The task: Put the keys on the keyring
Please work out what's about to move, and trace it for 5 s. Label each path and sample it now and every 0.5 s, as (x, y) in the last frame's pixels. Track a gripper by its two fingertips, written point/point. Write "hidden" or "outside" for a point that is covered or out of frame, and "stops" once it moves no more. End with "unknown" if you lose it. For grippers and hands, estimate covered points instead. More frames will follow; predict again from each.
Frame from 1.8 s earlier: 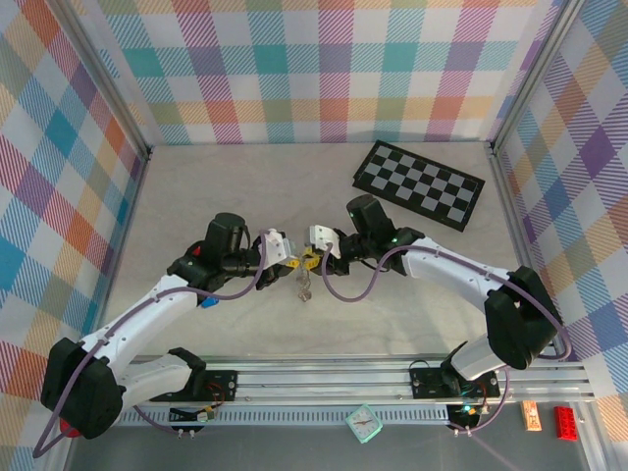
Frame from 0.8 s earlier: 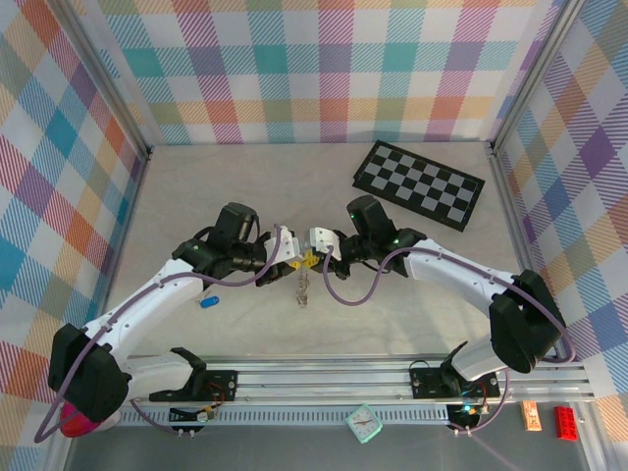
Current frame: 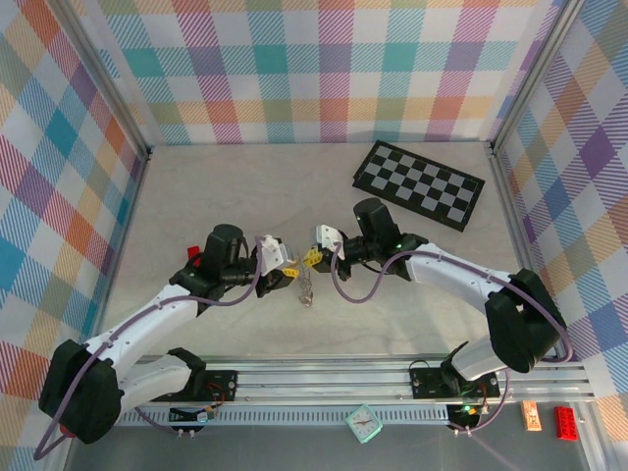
large metal keyring: (303, 280) (305, 279) (306, 279) (299, 268) (280, 241) (260, 223) (250, 218) (247, 214) (248, 214) (252, 218) (260, 228)
key with blue tag: hidden hidden hidden (208, 300) (208, 300) (208, 300) (208, 300) hidden hidden hidden (325, 300)
key with green tag: (305, 269) (305, 269) (305, 269) (297, 258) (277, 231) hidden hidden hidden hidden hidden hidden
robot's left gripper: (295, 264)/(298, 271) (299, 257)/(301, 262) (301, 261)/(301, 261) (295, 251)/(295, 251) (273, 220)/(273, 220) (252, 207)/(252, 207) (236, 195)/(236, 195) (233, 189)/(233, 189) (232, 190)/(232, 190) (232, 191)/(233, 191) (246, 204)/(246, 204)
robot's right gripper: (306, 262)/(306, 262) (305, 262)/(305, 262) (305, 262)/(305, 262) (318, 247)/(320, 239) (310, 232)/(313, 224) (247, 311)/(248, 299) (206, 310)/(205, 297) (197, 313)/(196, 299) (207, 309)/(207, 307) (261, 319)/(261, 318) (308, 299)/(308, 299)

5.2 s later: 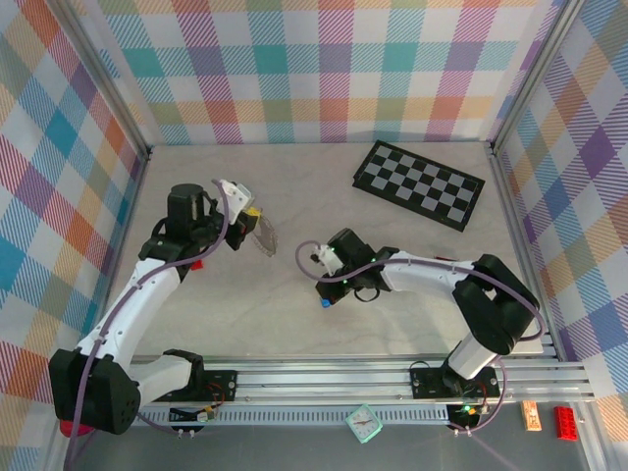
large metal keyring: (263, 233) (274, 246) (286, 260) (292, 268) (291, 270) (293, 272) stops
key with blue tag: (325, 300) (329, 299) (333, 297) (336, 296) (336, 296) (336, 296) (336, 296) (336, 295) (337, 293) (333, 274) (316, 267)
robot's left gripper: (259, 214)/(259, 214) (283, 244)/(283, 244) (290, 256)/(290, 256) stops
robot's right gripper: (320, 291)/(320, 290) (337, 286)/(338, 286) (336, 284)/(343, 282) (333, 282)/(344, 280) (332, 289)/(344, 287) (330, 286)/(342, 284) (333, 287)/(340, 286) (339, 288)/(340, 287) (341, 287)/(341, 287) (332, 264)/(332, 264) (315, 259)/(315, 259)

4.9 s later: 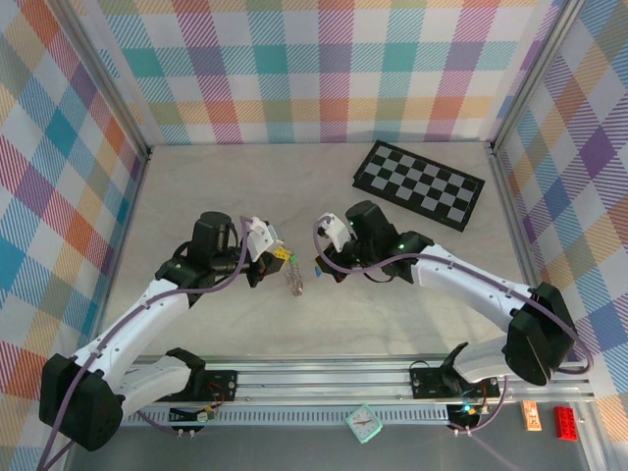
key with blue tag: (318, 268) (310, 262) (308, 260) (306, 261) hidden hidden hidden hidden hidden hidden hidden
robot's right gripper: (316, 260)/(317, 260) (309, 257)/(309, 256) (307, 254)/(307, 254) (304, 253)/(304, 253) (299, 257)/(299, 257) stops

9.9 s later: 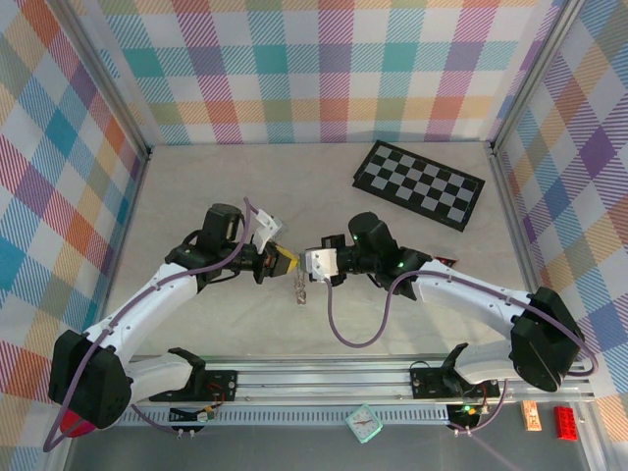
robot's right gripper: (300, 261)/(300, 261) (301, 265)/(301, 264) (310, 268)/(310, 255) (313, 263)/(313, 254) (303, 266)/(303, 261) (304, 263)/(304, 263) (303, 263)/(303, 263) (310, 278)/(309, 265) (312, 280)/(312, 267) (314, 280)/(313, 267) (309, 278)/(309, 272)

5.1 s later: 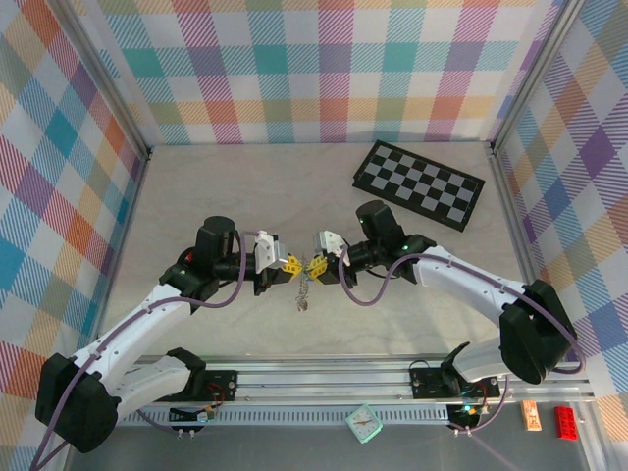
robot's right gripper: (309, 276)/(309, 274) (310, 272)/(310, 272) (309, 275)/(308, 271) (315, 270)/(315, 261) (310, 272)/(309, 263) (307, 269)/(307, 265) (309, 268)/(309, 268) (308, 269)/(308, 269) (313, 276)/(312, 266) (309, 271)/(308, 266) (310, 271)/(310, 271)

